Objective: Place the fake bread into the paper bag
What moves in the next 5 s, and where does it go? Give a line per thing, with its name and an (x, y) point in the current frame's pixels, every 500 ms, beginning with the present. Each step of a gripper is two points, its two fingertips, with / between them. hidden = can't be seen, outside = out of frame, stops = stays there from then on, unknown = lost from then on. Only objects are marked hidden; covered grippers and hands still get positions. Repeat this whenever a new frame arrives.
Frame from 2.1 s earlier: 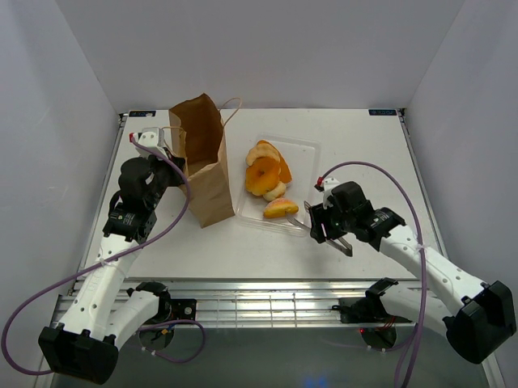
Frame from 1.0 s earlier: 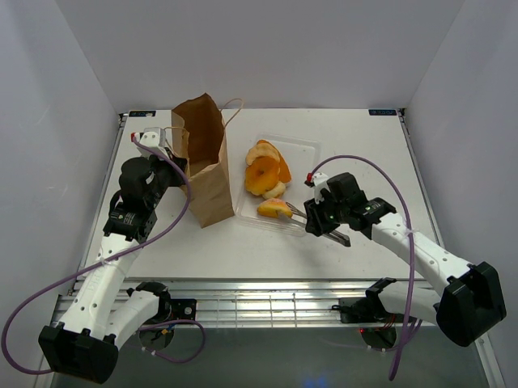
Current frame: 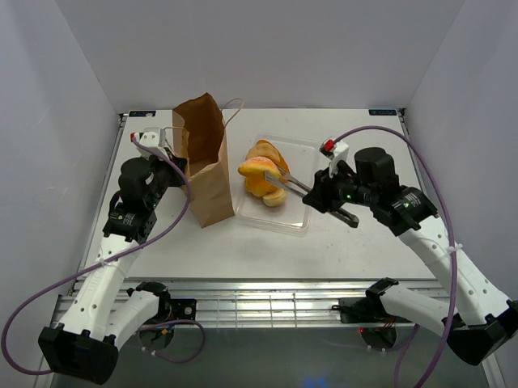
oval sugared bread roll: (258, 168) (247, 124) (222, 111) (197, 117) hidden hidden hidden hidden hidden hidden hidden
metal tongs: (312, 197) (305, 157) (281, 138) (253, 136) (253, 134) (264, 130) (289, 148) (312, 176) (326, 195) (327, 198) (321, 193)
robot's right gripper: (303, 199)/(309, 194) (298, 157)/(304, 152) (271, 140)/(277, 135) (244, 142)/(252, 137) (242, 140)/(253, 132) (255, 136)/(266, 127) (279, 153)/(291, 145) (298, 189)/(310, 182) (313, 198)/(325, 196) (318, 196)/(331, 197) (311, 193)/(323, 195)

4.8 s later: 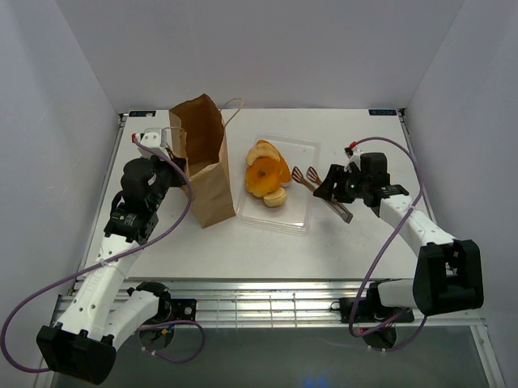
orange bread slice: (274, 162) (274, 162) (274, 162) (274, 162) (272, 161) (271, 160) (281, 159) (293, 153) (296, 130) (263, 101) (211, 103)
metal tongs: (323, 194) (316, 190) (314, 190) (311, 191) (310, 190) (313, 183) (321, 181) (330, 176) (337, 162) (318, 143) (276, 141)
robot's right gripper: (314, 193)/(326, 195) (308, 189)/(318, 191) (305, 188)/(314, 191) (302, 191)/(312, 194) (302, 191)/(307, 193) (306, 181)/(310, 182) (315, 180)/(319, 181) (325, 173)/(330, 174) (333, 164)/(338, 164) (316, 132)/(320, 130) (264, 143)/(268, 141)

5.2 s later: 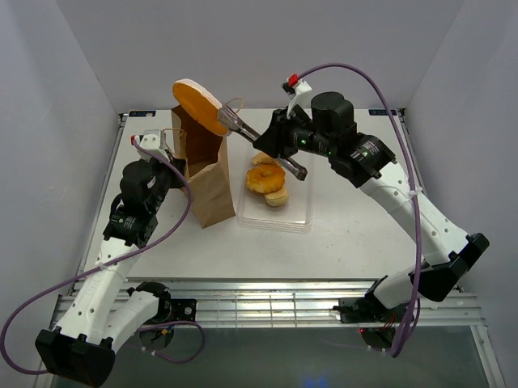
orange bread slice: (202, 108) (194, 115) (193, 118) (195, 130) (198, 149) (196, 156) stops
metal tongs: (262, 143) (253, 149) (249, 150) (246, 148) (242, 147) (266, 143) (321, 165) (341, 187) (339, 199) (334, 201) (331, 204)
robot's left gripper: (184, 159)/(184, 159) (184, 159)/(184, 159) (184, 160)/(184, 160) (184, 160)/(184, 160) (184, 160)/(184, 160) (176, 159)/(176, 159) (172, 159)/(172, 159) (168, 159)/(174, 158) (165, 159)/(176, 158) (160, 159)/(174, 157) (155, 158)/(170, 156)
robot's right gripper: (254, 143)/(258, 141) (244, 149)/(248, 148) (239, 151)/(248, 147) (234, 153)/(243, 149) (229, 154)/(238, 151) (257, 142)/(266, 138) (313, 161)/(324, 159) (339, 196)/(349, 198) (332, 197)/(345, 200) (327, 198)/(344, 202) (323, 197)/(344, 200)

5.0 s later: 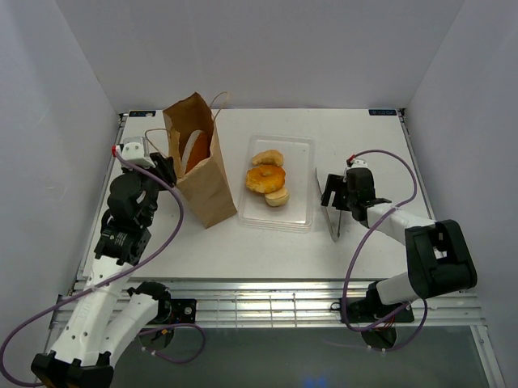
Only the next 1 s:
robot's left gripper: (155, 158)/(170, 156) (134, 163)/(150, 160) (132, 196)/(147, 189)
robot's right gripper: (323, 197)/(344, 201) (329, 165)/(353, 168) (340, 169)/(365, 172)

